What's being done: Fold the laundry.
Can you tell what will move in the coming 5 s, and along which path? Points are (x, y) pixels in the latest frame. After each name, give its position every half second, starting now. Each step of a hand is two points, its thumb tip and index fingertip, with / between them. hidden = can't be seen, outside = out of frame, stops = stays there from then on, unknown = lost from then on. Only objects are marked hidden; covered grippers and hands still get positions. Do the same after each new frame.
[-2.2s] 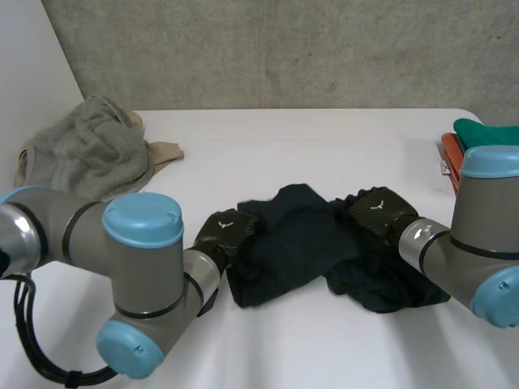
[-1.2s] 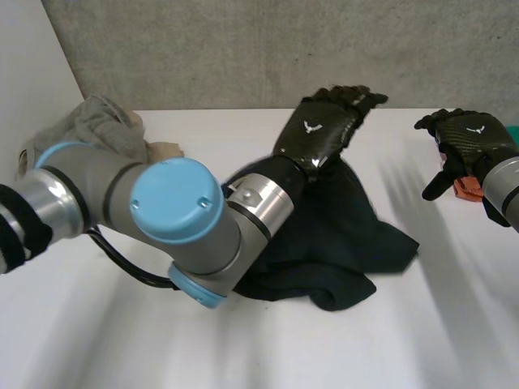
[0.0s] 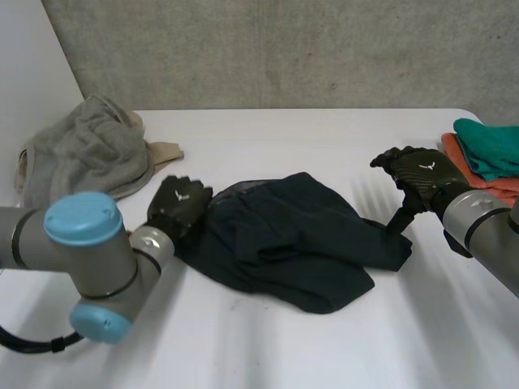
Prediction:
dark navy shorts: (290, 241) (174, 134) (224, 208) (243, 238) (246, 235) (251, 219) (250, 197) (248, 175) (247, 174) (247, 202) (247, 231)
left robot hand: (203, 223)/(211, 195) (235, 41)/(242, 8) (237, 167)/(261, 96) (159, 280)/(169, 219) (165, 319)/(187, 246) (183, 263)/(193, 229) (169, 170)/(176, 141) (155, 76)/(160, 53) (150, 71)/(156, 45) (159, 197)/(170, 157) (169, 323)/(185, 270)
right robot hand: (388, 233)/(371, 165) (392, 225)/(375, 158) (384, 237)/(362, 169) (345, 299)/(313, 227) (326, 263)/(304, 227) (323, 212)/(305, 180) (338, 149)/(320, 117) (353, 86)/(335, 54) (359, 87)/(341, 53) (351, 182)/(332, 147) (342, 277)/(324, 240)

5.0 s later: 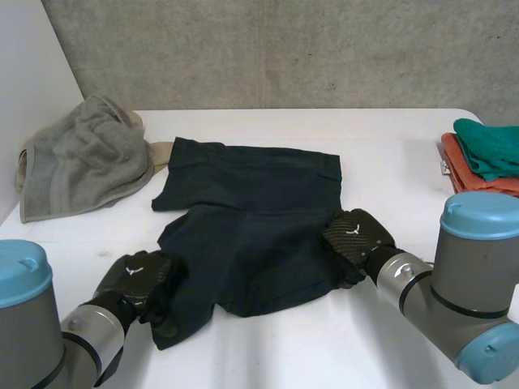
dark navy shorts: (247, 231) (247, 227) (261, 241) (275, 255) (283, 253) (281, 226) (280, 215) (284, 216) (312, 227) (323, 229) (323, 229)
left robot hand: (169, 323)/(185, 270) (174, 301)/(183, 262) (182, 295)/(194, 258) (191, 288)/(204, 255) (197, 255)/(212, 218) (199, 184)/(215, 130) (188, 186)/(208, 110) (191, 226)/(210, 151) (186, 225)/(206, 150) (182, 196)/(193, 113) (187, 214)/(200, 135)
right robot hand: (342, 277)/(324, 240) (357, 259)/(338, 220) (372, 266)/(353, 230) (388, 273)/(367, 240) (391, 252)/(371, 215) (377, 190)/(359, 135) (369, 220)/(356, 169) (384, 233)/(370, 205) (384, 186)/(365, 159) (250, 227)/(225, 185) (436, 259)/(418, 203)

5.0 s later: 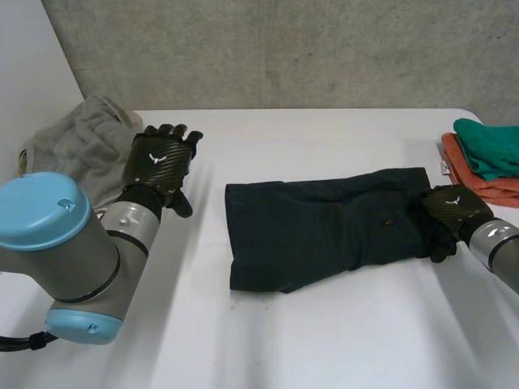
dark navy shorts: (323, 229) (324, 229) (294, 236) (282, 239) (282, 239) (282, 239) (279, 229) (275, 216) (272, 203) (300, 139) (470, 50)
left robot hand: (187, 214)/(200, 135) (186, 216)/(199, 135) (186, 197)/(198, 113) (240, 220)/(256, 144) (251, 251)/(259, 189) (247, 217)/(298, 145) (245, 210)/(304, 131) (243, 212)/(300, 131) (242, 215)/(295, 130) (240, 211)/(285, 118) (240, 210)/(294, 120)
right robot hand: (436, 259)/(418, 203) (422, 217)/(405, 185) (319, 222)/(293, 172) (311, 222)/(285, 158) (318, 234)/(296, 178) (333, 255)/(310, 179) (323, 245)/(302, 174) (305, 228)/(288, 170) (288, 211)/(274, 166) (315, 139)/(299, 96) (499, 53)/(484, 8)

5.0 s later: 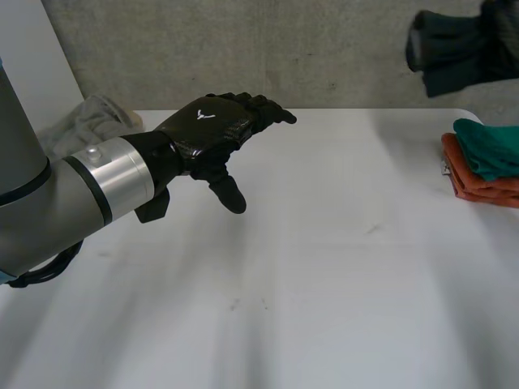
dark navy shorts: (470, 50) (475, 78) (480, 105) (485, 132) stops
grey towel: (85, 160) (85, 160) (85, 160) (85, 160) (85, 160) (89, 158) (213, 187) (295, 250) (304, 258) (303, 250) (312, 231)
left robot hand: (240, 210)/(294, 120) (220, 181)/(264, 89) (200, 153)/(233, 58) (180, 124)/(203, 27) (122, 150)/(134, 88) (90, 158)/(96, 126) (219, 173)/(244, 113) (207, 204)/(227, 131) (220, 228)/(241, 167) (247, 244)/(270, 198) (239, 221)/(256, 190)
right robot hand: (499, 53)/(484, 8) (503, 47)/(496, 5) (508, 41)/(507, 3) (513, 35)/(517, 0) (411, 167)/(396, 109) (351, 246)/(324, 175) (371, 235)/(352, 163) (376, 244)/(355, 173) (359, 255)/(336, 198) (348, 254)/(326, 211) (382, 202)/(376, 170)

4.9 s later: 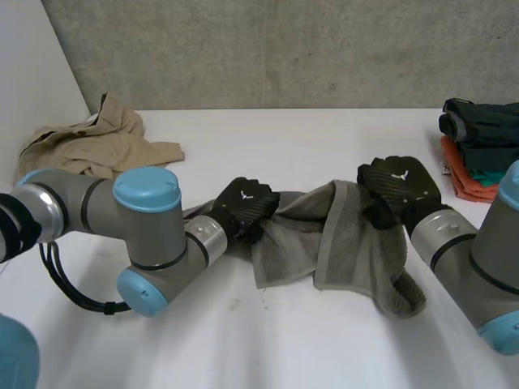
grey towel: (316, 239) (296, 199) (287, 232) (277, 232) (281, 234) (270, 111) (264, 172) (260, 203) (259, 203) (259, 202) (262, 199)
left robot hand: (256, 237)/(275, 204) (170, 157)/(180, 134) (170, 198)/(177, 177) (164, 192)/(172, 171) (150, 204)/(158, 186) outside (144, 196)/(148, 177) (146, 221)/(157, 174) (157, 241)/(172, 194) (172, 259)/(187, 219) (179, 238)/(193, 202)
right robot hand: (369, 214)/(360, 182) (434, 155)/(440, 126) (397, 221)/(368, 168) (376, 201)/(345, 160) (408, 209)/(387, 185) outside (411, 185)/(399, 159) (407, 211)/(397, 189) (406, 221)/(396, 201) (405, 225)/(396, 205) (404, 228)/(396, 209)

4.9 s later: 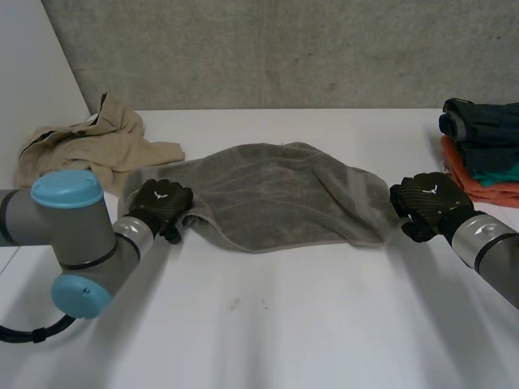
grey towel: (261, 199) (264, 199) (264, 199) (270, 158) (260, 187) (251, 44) (266, 181) (281, 233) (279, 216) stops
left robot hand: (175, 240)/(191, 203) (193, 231)/(205, 199) (195, 218)/(204, 192) (68, 101)/(71, 64) (116, 143)/(124, 118) outside (139, 193)/(147, 172) (136, 236)/(150, 212) (150, 189)/(159, 155) (144, 196)/(159, 133) (135, 219)/(148, 149)
right robot hand: (405, 228)/(396, 208) (404, 231)/(395, 211) (405, 230)/(396, 210) (490, 89)/(473, 59) (427, 152)/(401, 123) outside (407, 192)/(391, 167) (449, 231)/(428, 207) (415, 180)/(399, 149) (416, 201)/(397, 144) (423, 246)/(401, 182)

